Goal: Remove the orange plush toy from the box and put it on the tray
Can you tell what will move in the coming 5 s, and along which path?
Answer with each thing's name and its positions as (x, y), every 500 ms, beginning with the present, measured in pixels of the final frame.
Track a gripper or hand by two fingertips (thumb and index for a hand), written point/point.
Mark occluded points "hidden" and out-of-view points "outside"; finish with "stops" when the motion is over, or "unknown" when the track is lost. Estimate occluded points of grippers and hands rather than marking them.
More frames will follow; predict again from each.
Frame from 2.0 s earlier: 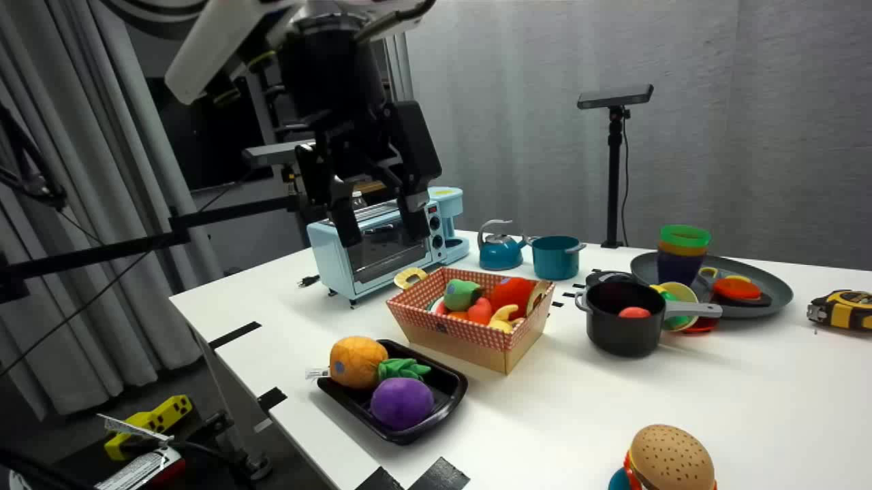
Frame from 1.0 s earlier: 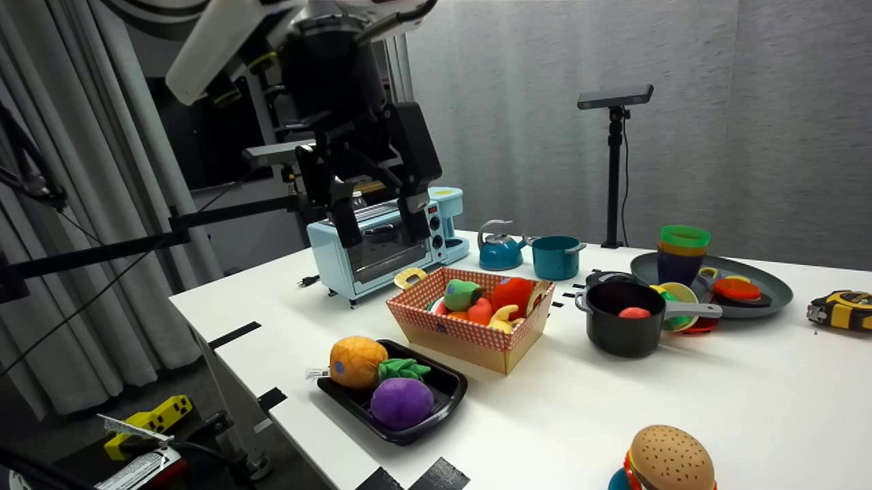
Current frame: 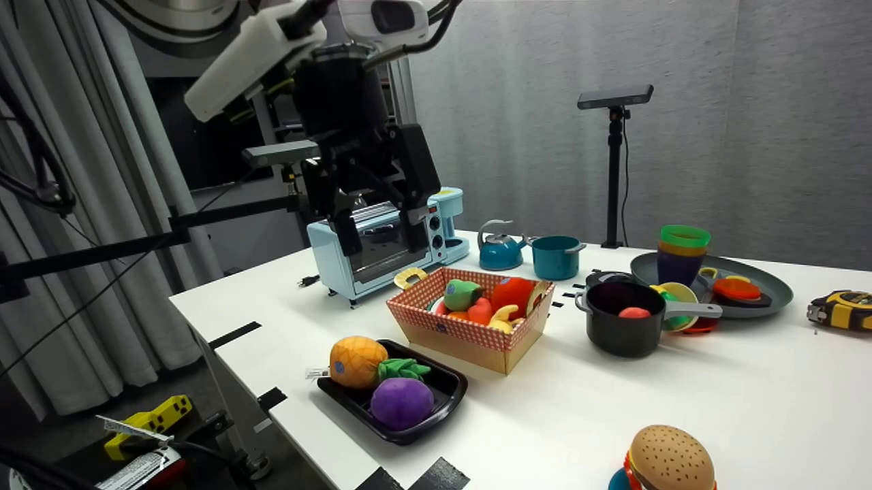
human hand: outside outside outside outside outside outside outside outside (50, 301)/(40, 308) (15, 315)/(6, 323) (14, 312)/(4, 318)
gripper: (416, 250)/(356, 254) (426, 225)/(374, 228) (436, 210)/(388, 214) (437, 211)/(389, 215) (446, 225)/(400, 229) (479, 238)/(435, 243) (486, 241)/(442, 245) (498, 252)/(453, 254) (514, 274)/(471, 272) (523, 284)/(482, 281) (528, 284)/(489, 281)

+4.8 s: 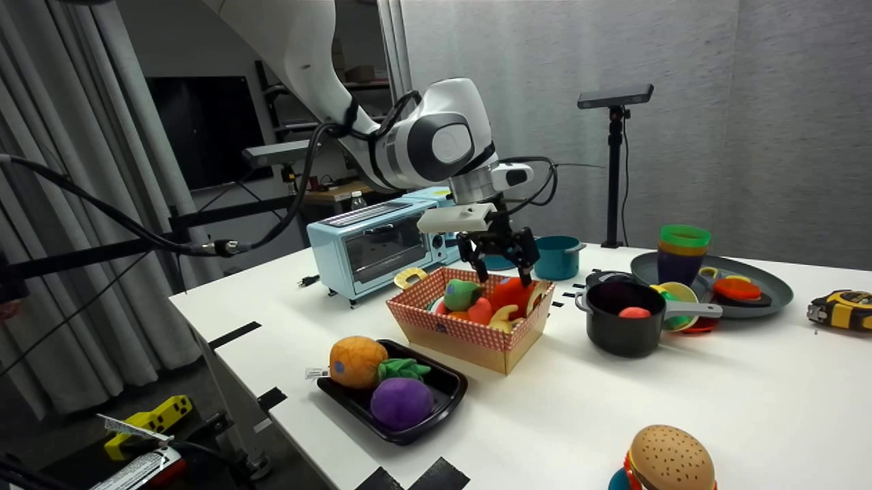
red-orange plush toy: (514, 298) (514, 298) (514, 298) (516, 297) (520, 294) (518, 276) (489, 257) (433, 273) (383, 319) (372, 337) (373, 342)
gripper: (525, 285)/(486, 281) (532, 284)/(492, 281) (529, 287)/(498, 285) (519, 290)/(508, 289) (518, 289)/(512, 289) (522, 267)/(515, 267) (494, 234)/(487, 235) (433, 258)/(427, 258) (384, 305)/(379, 303) (374, 322)/(369, 320) (377, 326)/(372, 324)

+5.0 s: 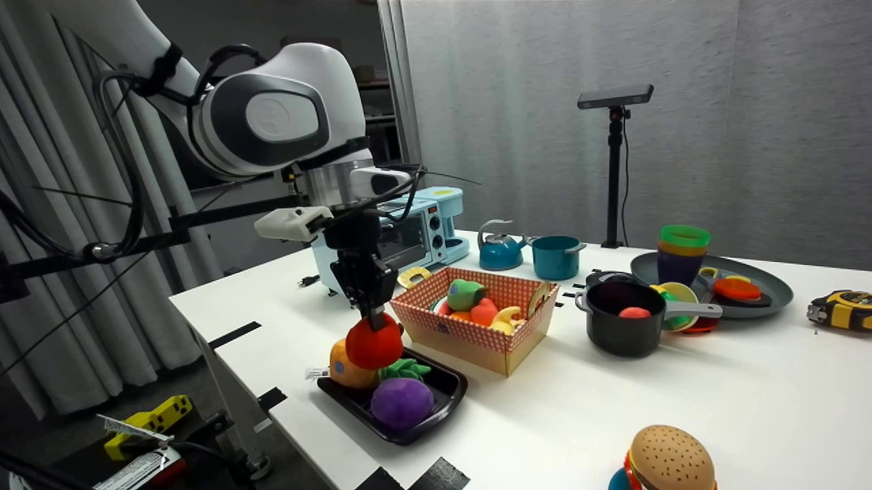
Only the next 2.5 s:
red-orange plush toy: (373, 342) (395, 351) stops
gripper: (377, 326)/(372, 324) (393, 317)/(377, 311) (407, 306)/(373, 296) (419, 289)/(385, 282) (441, 252)/(406, 249) (447, 241)/(412, 239)

